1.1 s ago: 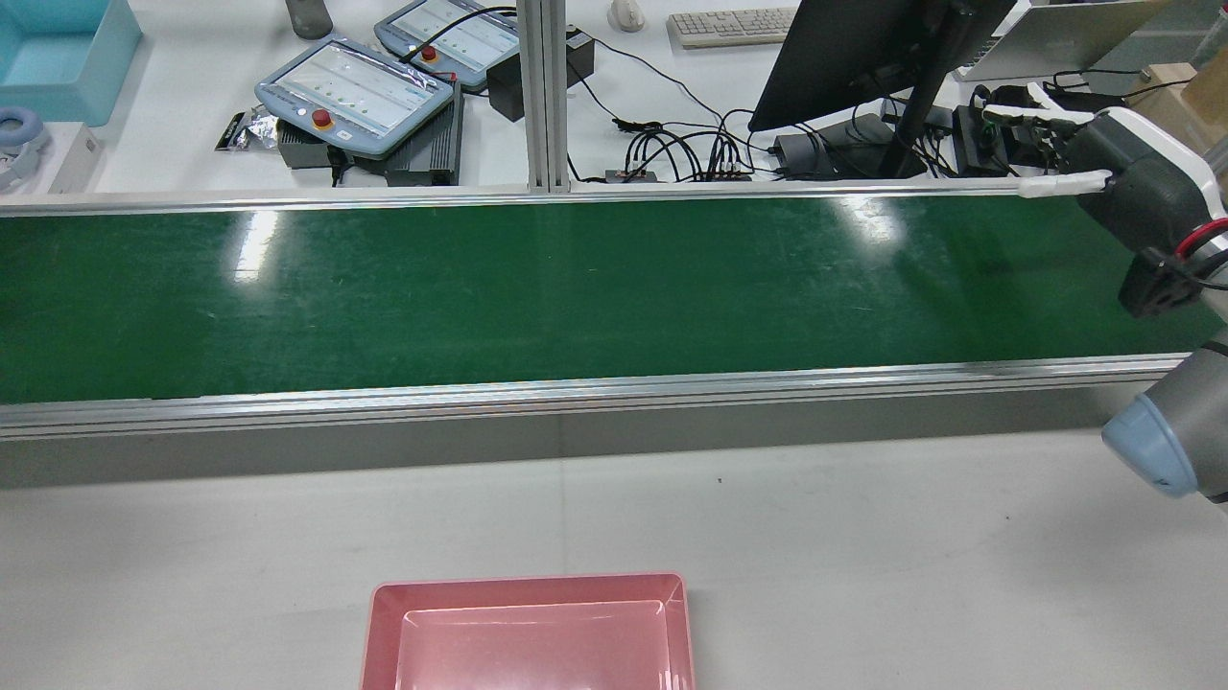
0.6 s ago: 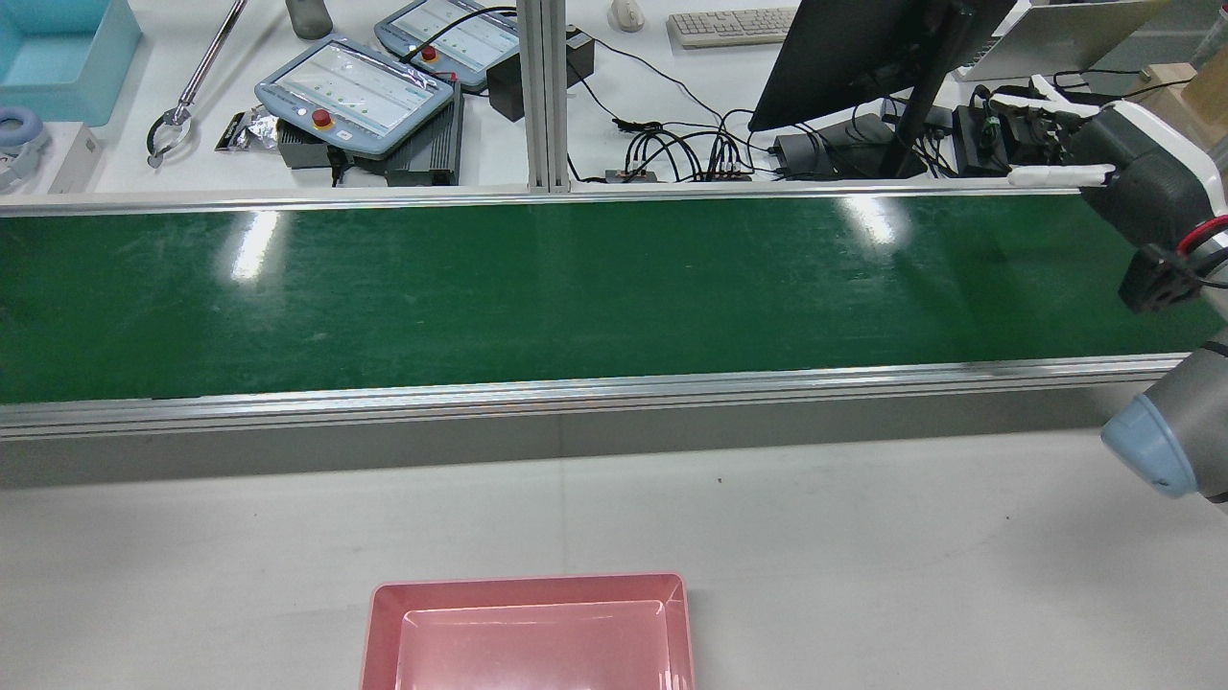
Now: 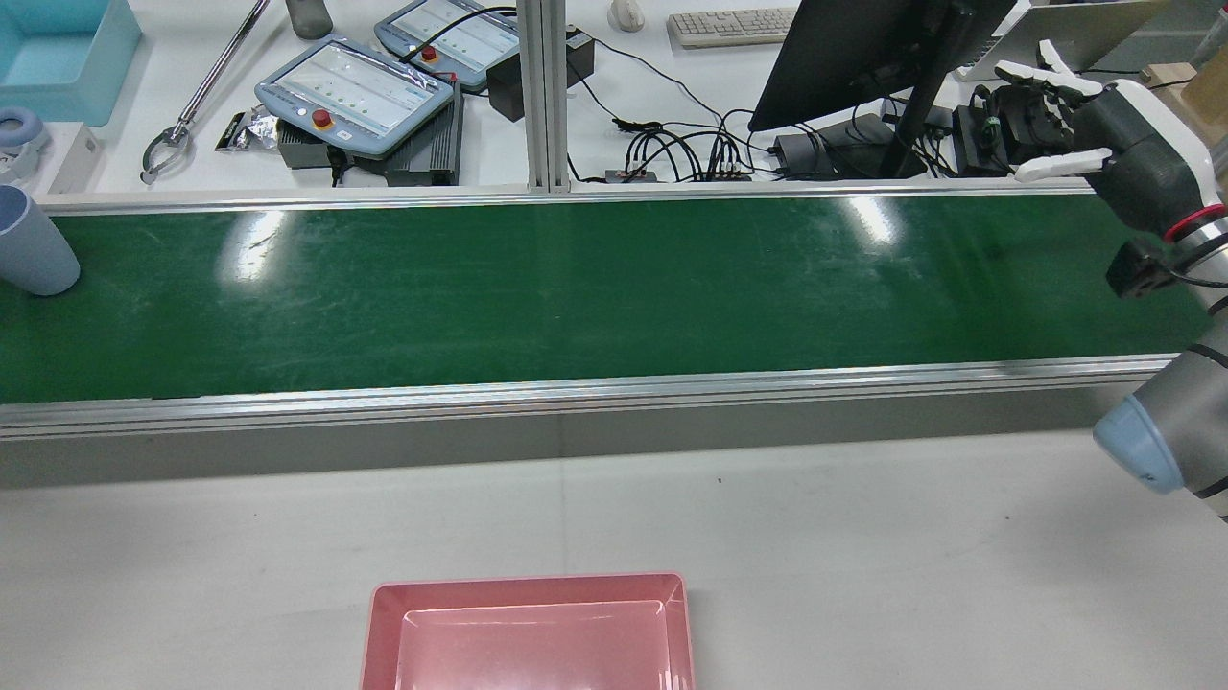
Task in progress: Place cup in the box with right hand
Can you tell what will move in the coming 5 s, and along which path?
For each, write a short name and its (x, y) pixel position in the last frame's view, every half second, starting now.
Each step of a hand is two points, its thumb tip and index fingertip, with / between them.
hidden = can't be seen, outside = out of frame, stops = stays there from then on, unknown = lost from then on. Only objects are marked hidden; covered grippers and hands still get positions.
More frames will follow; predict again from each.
light blue plastic cup: (21, 240) (134, 236) (253, 232) (369, 229) (484, 226) (598, 223) (706, 220) (813, 217) (876, 213) (921, 208) (948, 217)
right robot hand: (1013, 174)/(996, 67) (1009, 171)/(990, 79) (1004, 187)/(979, 93) (1000, 200)/(970, 107) (996, 211)/(963, 120) (993, 222)/(957, 134) (982, 229)/(947, 141) (969, 236)/(937, 148) (954, 239)/(930, 163) (939, 241)/(923, 181) (913, 258)/(903, 211)

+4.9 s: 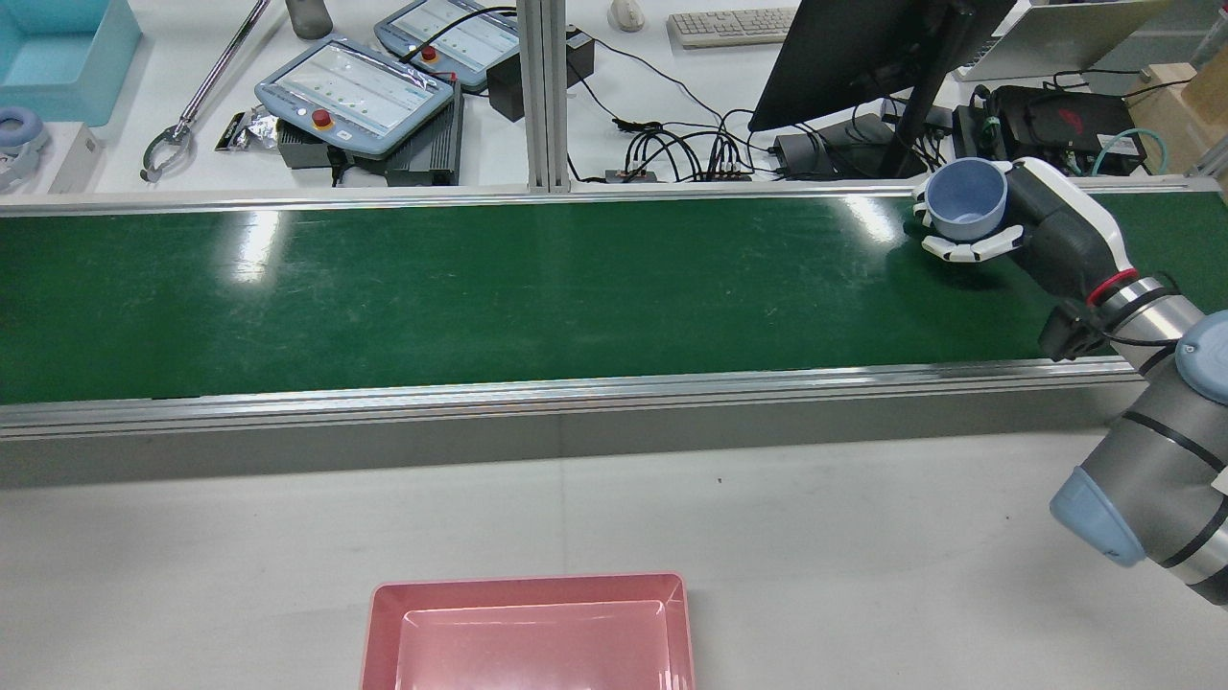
light blue plastic cup: (961, 203) (848, 318) (736, 433) (634, 543) (595, 614) (589, 637) (585, 686) hidden hidden hidden hidden
metal reacher claw tool: (202, 96) (202, 96) (202, 96) (202, 96) (201, 96) (200, 95) (200, 94) (200, 94) (198, 93) (158, 67) (81, 15)
right robot hand: (925, 243)/(917, 197) (827, 370)/(797, 311) (729, 496)/(677, 425) (640, 617)/(565, 532) (595, 688)/(510, 577) (589, 685)/(505, 550) (624, 688)/(504, 560) (666, 595)/(571, 463) (796, 369)/(761, 229) (978, 212)/(973, 112) (1011, 188)/(1013, 100)

